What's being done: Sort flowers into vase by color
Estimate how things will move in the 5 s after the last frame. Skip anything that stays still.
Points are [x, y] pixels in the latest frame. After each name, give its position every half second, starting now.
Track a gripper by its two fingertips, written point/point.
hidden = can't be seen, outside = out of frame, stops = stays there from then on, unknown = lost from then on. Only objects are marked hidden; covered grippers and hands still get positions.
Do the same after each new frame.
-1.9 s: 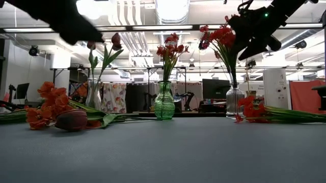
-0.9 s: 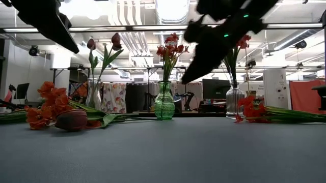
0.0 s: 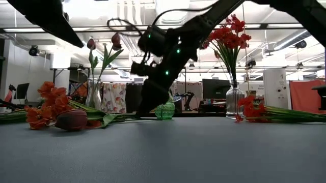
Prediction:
orange-red flower bunch: [71, 109] [70, 108] [76, 109] [85, 110] [86, 110] [86, 110] [86, 110] [89, 105] [94, 83] [98, 61] [105, 34]
dark red tulip: [93, 120] [92, 120] [95, 120] [98, 120] [98, 120] [98, 120] [98, 120] [99, 118] [97, 109] [96, 103] [96, 111]
robot's left gripper: [82, 46]/[81, 45] [87, 40]/[87, 39] [87, 39]/[87, 39] [87, 39]/[88, 39] [87, 39]/[88, 38] [88, 37]/[89, 37] [88, 37]/[89, 37] [88, 37]/[89, 37] [89, 36]/[90, 36] [93, 24]/[95, 23] [92, 15]/[94, 13]
robot's right gripper: [137, 115]/[139, 111] [135, 116]/[136, 114] [139, 122]/[139, 122] [147, 97]/[147, 97] [146, 85]/[146, 85] [139, 106]/[140, 106] [138, 126]/[140, 125] [144, 117]/[144, 117] [141, 78]/[141, 78] [142, 59]/[142, 59] [140, 38]/[140, 38]

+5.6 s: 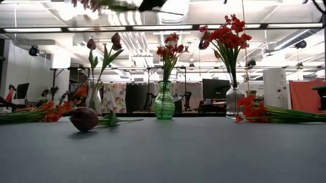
orange-red flower bunch: [113, 2] hidden hidden hidden hidden hidden hidden hidden [156, 1] [160, 2] [160, 2]
robot's left gripper: outside outside outside outside outside outside outside outside [157, 6]/[157, 6] [162, 3]/[162, 3] [161, 3]/[162, 0]
robot's right gripper: [142, 11]/[142, 11] [160, 9]/[160, 9] outside outside outside outside outside outside/[168, 1] outside/[166, 0] outside outside

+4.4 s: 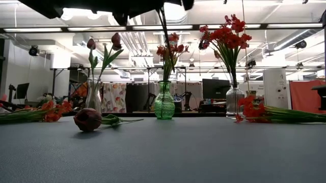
orange-red flower bunch: [159, 2] [160, 2] [161, 2] [161, 5] [161, 13] [159, 22] [159, 29] [161, 46] [162, 55] stops
robot's left gripper: [161, 3]/[161, 3] [161, 2]/[162, 1] [153, 13]/[154, 7] [115, 27]/[114, 21] [112, 32]/[111, 27] [112, 32]/[111, 28] stops
robot's right gripper: outside outside outside [153, 3]/[154, 4] [155, 27]/[156, 27] [155, 33]/[156, 33] [154, 35]/[157, 36] [153, 40]/[158, 42] [155, 40]/[162, 44] [158, 31]/[165, 36] [157, 15]/[163, 20]

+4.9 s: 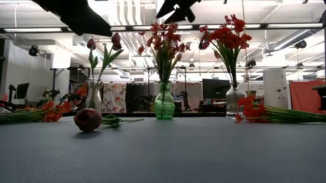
dark red tulip: [98, 120] [98, 120] [98, 120] [98, 120] [98, 120] [100, 120] [101, 120] [93, 120] [100, 80] [111, 31] [130, 4]
robot's left gripper: [111, 34]/[110, 30] [104, 42]/[103, 37] [70, 57]/[71, 50] [48, 56]/[43, 49] [17, 35]/[4, 25] [25, 24]/[14, 14] [28, 25]/[18, 16] [34, 23]/[26, 14] [37, 22]/[29, 13] [52, 17]/[48, 11] outside
robot's right gripper: [158, 18]/[165, 23] [159, 12]/[164, 16] outside outside/[197, 2] [178, 43]/[172, 44] [129, 90]/[124, 84] [122, 122]/[116, 116] [118, 122]/[115, 120] [120, 110]/[120, 110] [135, 50]/[135, 50] [132, 5]/[132, 5]

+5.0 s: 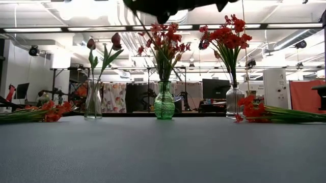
dark red tulip: [130, 4] [139, 1] [145, 1] [151, 1] [152, 1] [153, 1] [153, 1] [152, 1] [144, 2] [135, 3] [111, 7]
robot's left gripper: outside [104, 5]/outside outside [139, 1]/outside [143, 10]/outside [147, 12]/outside [152, 11]/[155, 0] [153, 9]/[154, 5] [153, 8]/[153, 8] [150, 12]/[150, 12] [108, 25]/[108, 25]
robot's right gripper: [132, 5]/[132, 5] outside outside outside outside outside outside outside outside outside outside

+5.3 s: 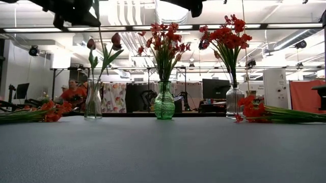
dark red tulip: [97, 11] [86, 9] [90, 19] [94, 29] [94, 46] [94, 61] [93, 60] [97, 60] stops
robot's left gripper: [100, 24]/[100, 24] [86, 22]/[86, 22] [95, 28]/[95, 28] [98, 38]/[98, 38] [94, 40]/[97, 40] [92, 42]/[99, 40] [85, 41]/[93, 39] [78, 35]/[87, 31] [72, 23]/[77, 12] [66, 26]/[67, 14] [64, 24]/[62, 12]
robot's right gripper: outside outside outside outside outside/[160, 0] outside/[163, 6] outside/[169, 6] outside/[173, 8] [241, 63]/[246, 68] [291, 82]/[295, 82] [291, 98]/[296, 97]

